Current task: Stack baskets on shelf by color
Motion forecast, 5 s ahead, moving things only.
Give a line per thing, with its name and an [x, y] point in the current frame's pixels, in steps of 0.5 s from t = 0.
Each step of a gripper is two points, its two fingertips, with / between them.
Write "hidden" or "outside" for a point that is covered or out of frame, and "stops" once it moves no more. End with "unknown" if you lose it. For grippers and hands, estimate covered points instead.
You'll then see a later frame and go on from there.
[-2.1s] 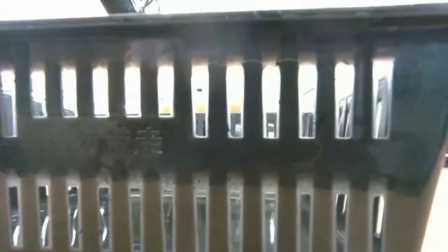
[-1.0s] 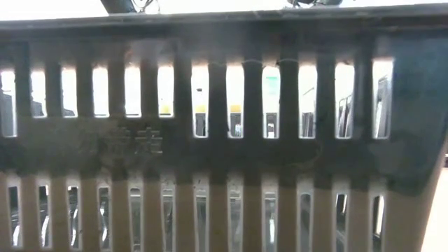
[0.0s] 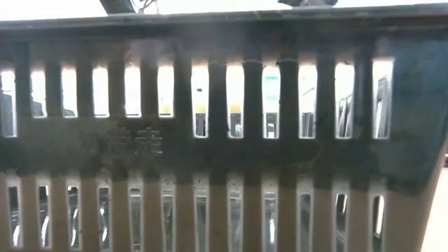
green plastic basket: hidden hidden hidden hidden hidden hidden hidden [34, 42] [71, 53] [133, 70] [170, 80]
left gripper: outside outside outside outside outside outside outside outside outside [119, 63]/[125, 60] [144, 78]/[148, 75]

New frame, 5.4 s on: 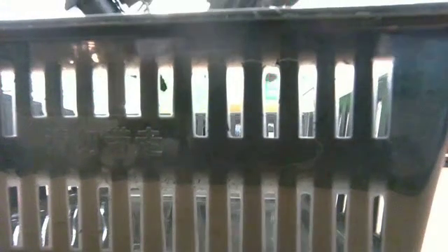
green plastic basket: [199, 87] [200, 92] [200, 96] [200, 97] hidden hidden hidden hidden hidden hidden hidden
left gripper: [163, 90]/[167, 87] [162, 96]/[165, 93] [164, 98]/[167, 96] [159, 98]/[174, 93] outside outside outside outside outside outside outside
right gripper: [217, 87]/[221, 91] [224, 94]/[228, 97] [227, 96]/[230, 99] [222, 93]/[232, 101] outside outside outside outside outside outside outside

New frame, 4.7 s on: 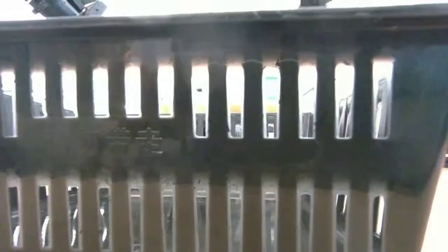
right gripper: outside outside outside outside outside [255, 84]/[287, 105] [236, 90]/[266, 109] [218, 84]/[253, 107] [211, 66]/[254, 98] [207, 56]/[255, 93] [206, 49]/[252, 84]

